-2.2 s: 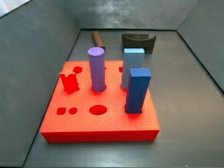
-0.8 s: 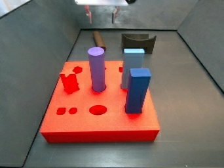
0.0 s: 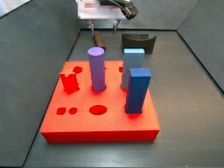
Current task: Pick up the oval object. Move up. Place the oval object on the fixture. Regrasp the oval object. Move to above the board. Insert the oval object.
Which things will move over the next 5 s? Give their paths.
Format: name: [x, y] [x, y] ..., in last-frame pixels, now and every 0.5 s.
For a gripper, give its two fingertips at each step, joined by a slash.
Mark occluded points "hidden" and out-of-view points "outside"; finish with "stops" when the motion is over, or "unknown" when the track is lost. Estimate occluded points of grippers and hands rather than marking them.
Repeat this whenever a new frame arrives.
brown oval peg: [99, 41] [99, 41] [99, 41] [100, 41] [100, 41] [100, 37] [100, 32] [100, 22] [100, 9] [100, 1] [106, 4]
gripper: [114, 34]/[95, 35] [109, 38]/[91, 40] [109, 42]/[91, 43] [104, 42]/[96, 43] [104, 42]/[96, 42] [104, 42]/[96, 42] [105, 32]/[96, 33] [105, 23]/[96, 24] [105, 10]/[95, 11] [104, 0]/[94, 1] [114, 7]/[103, 7]

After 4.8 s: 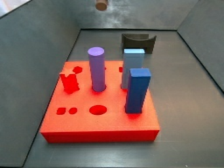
brown oval peg: [101, 3] [113, 7] [124, 6] [134, 0] [139, 0] [141, 3] [141, 16] [141, 29] [140, 37] stops
gripper: [109, 5]/[99, 5] [120, 10]/[109, 9] [129, 12]/[118, 11] [139, 5]/[128, 6] [147, 5]/[136, 5] [148, 5]/[137, 5] [146, 22]/[136, 22] [144, 39]/[135, 39] [151, 39]/[130, 38] [154, 23]/[132, 23] [151, 15]/[128, 14]

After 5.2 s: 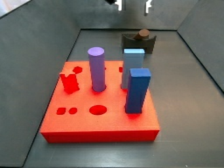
gripper: [146, 15]/[123, 13] [133, 14]/[110, 13] [121, 33]/[99, 30] [119, 39]/[100, 32] [118, 40]/[103, 28] [116, 41]/[107, 24] [113, 41]/[111, 19] [109, 41]/[112, 18] [109, 40]/[111, 18] [116, 40]/[116, 17] [126, 40]/[126, 17]

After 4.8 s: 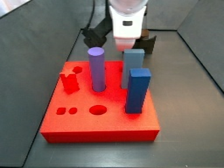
brown oval peg: [140, 37] [140, 37] [140, 37] [141, 33] [143, 12] hidden hidden hidden hidden hidden hidden
gripper: [122, 40]/[123, 17] [131, 41]/[131, 18] [137, 41]/[138, 18] [141, 32]/[141, 22] [144, 15]/[144, 3] outside outside outside outside outside outside

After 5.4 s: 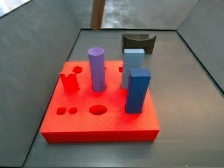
brown oval peg: [98, 8] [104, 9] [101, 14] [99, 20] [97, 26] [95, 33] [96, 55] [98, 73] [95, 78] [95, 78] [98, 82]
gripper: outside outside outside outside outside [101, 4]/outside [95, 37]/[95, 26] [93, 71]/[100, 57] [90, 72]/[96, 58] [89, 71]/[96, 58] [93, 74]/[100, 61]

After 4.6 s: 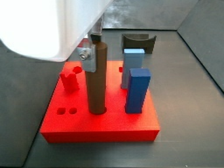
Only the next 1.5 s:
brown oval peg: [96, 78] [98, 83] [102, 90] [104, 95]
red board with pegs: [101, 99] [102, 100] [105, 99] [106, 99]
gripper: [91, 71]/[97, 58] [93, 76]/[100, 63] [99, 89]/[105, 76] [100, 92]/[106, 79]

